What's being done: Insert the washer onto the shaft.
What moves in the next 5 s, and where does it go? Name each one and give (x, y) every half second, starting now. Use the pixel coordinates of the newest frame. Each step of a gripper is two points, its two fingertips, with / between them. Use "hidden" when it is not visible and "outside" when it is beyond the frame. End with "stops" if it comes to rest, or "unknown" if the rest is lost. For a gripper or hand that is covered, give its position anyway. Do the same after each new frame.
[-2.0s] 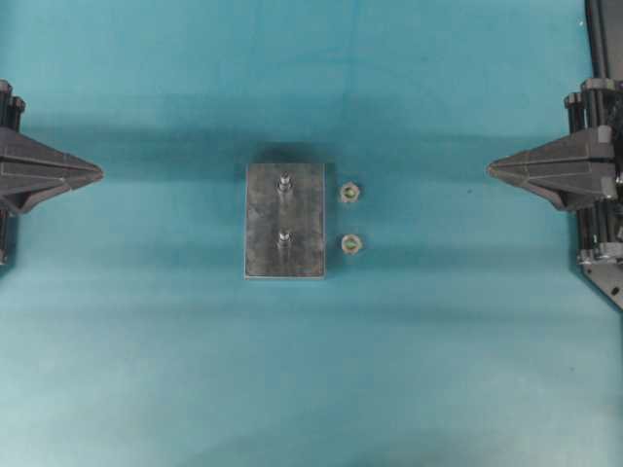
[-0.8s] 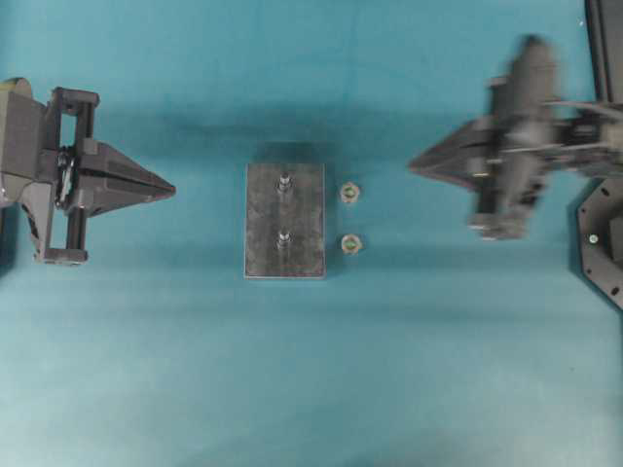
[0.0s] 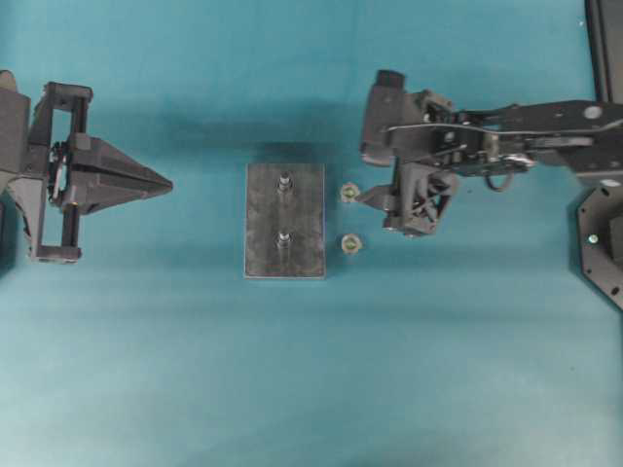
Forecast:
metal hex washer: (349, 193) (349, 193) (349, 193) (349, 191) (348, 188) (346, 184) (329, 180) (298, 175) (285, 176) (284, 180) (284, 181)
robot's left gripper: (156, 177)/(156, 180) (151, 192)/(151, 195) (150, 193)/(150, 196) (145, 194)/(145, 197) (140, 189)/(140, 191) (140, 188)/(140, 191) (140, 188)/(140, 191) (140, 188)/(139, 191) stops
robot's right gripper: (363, 204)/(370, 157) (351, 213)/(356, 167) (350, 212)/(354, 168) (348, 211)/(352, 171) (352, 216)/(355, 178) (352, 207)/(354, 188) (328, 186)/(332, 166) (295, 182)/(298, 160) (288, 186)/(291, 165) (288, 189)/(291, 169) (285, 210)/(291, 164)

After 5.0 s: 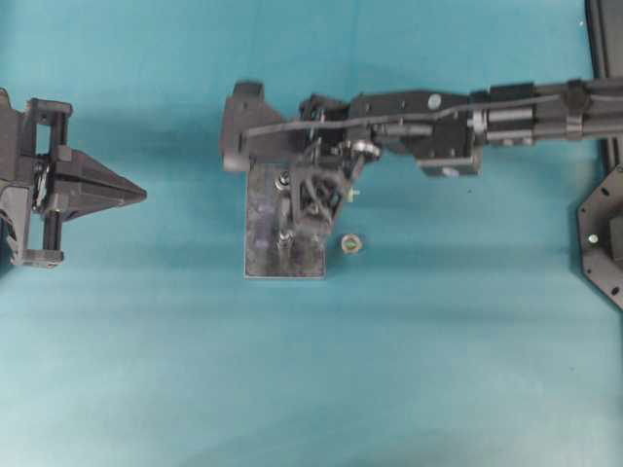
metal hex washer: (351, 244) (351, 244) (351, 244) (351, 244) (351, 244) (351, 244) (352, 244) (354, 242) (328, 233) (297, 229) (286, 232)
robot's right gripper: (285, 210)/(291, 163) (288, 193)/(295, 154) (296, 216)/(300, 175) (359, 250)/(361, 209) (353, 270)/(355, 230) (349, 264)/(352, 225) (352, 266)/(354, 227) (352, 254)/(353, 235) (339, 245)/(340, 225) (292, 238)/(293, 216) (291, 245)/(291, 224)

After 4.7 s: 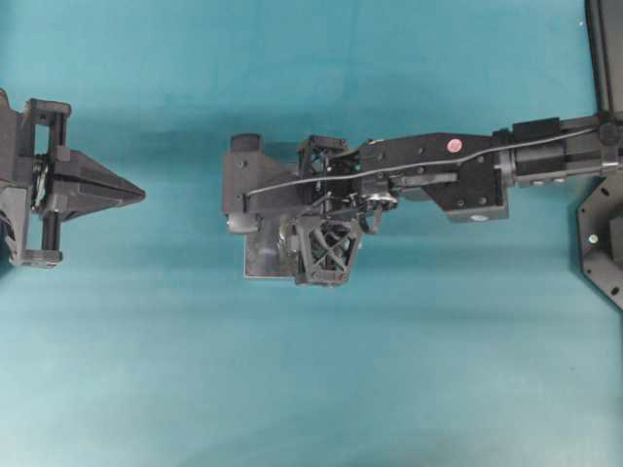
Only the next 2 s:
robot's right gripper: (290, 243)/(290, 222) (287, 244)/(287, 223) (289, 244)/(289, 223) (290, 258)/(290, 223) (288, 243)/(289, 207)

